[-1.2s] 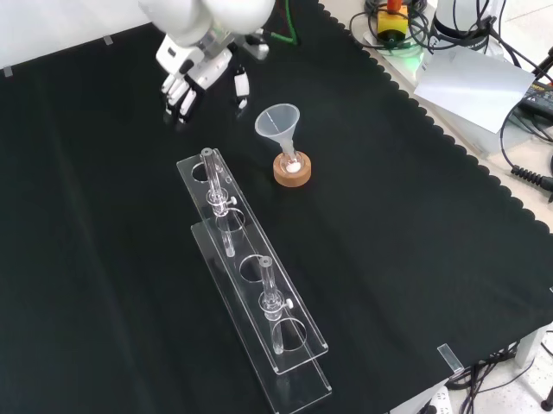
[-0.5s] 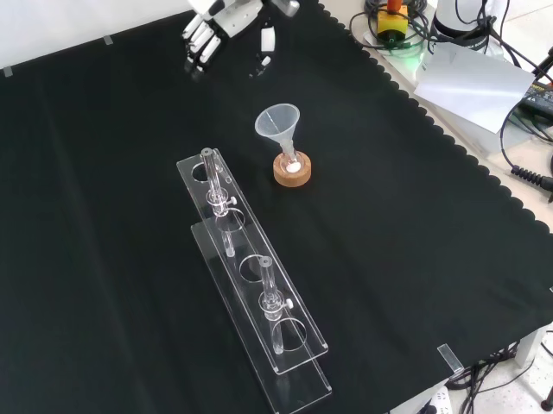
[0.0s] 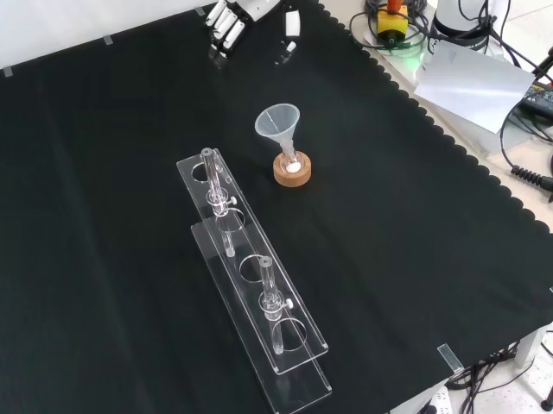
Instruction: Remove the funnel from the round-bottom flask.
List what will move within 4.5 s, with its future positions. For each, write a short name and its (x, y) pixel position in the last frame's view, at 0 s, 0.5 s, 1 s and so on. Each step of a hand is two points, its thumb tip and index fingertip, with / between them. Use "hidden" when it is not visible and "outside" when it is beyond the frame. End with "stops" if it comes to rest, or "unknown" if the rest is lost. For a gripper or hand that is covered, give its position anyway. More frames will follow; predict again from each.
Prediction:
translucent plastic funnel: (280, 128) (280, 128) (280, 128) (280, 128) (280, 128) (280, 128) (280, 128) (282, 127) (287, 122) (290, 106)
white robot hand: (278, 63)/(220, 66) (292, 74)/(228, 82) (306, 85)/(235, 98) (308, 97)/(238, 116) (309, 108)/(240, 132) (310, 114)/(242, 139) (312, 119)/(245, 144) (314, 120)/(251, 146) (316, 116)/(262, 141) (321, 103)/(268, 123)

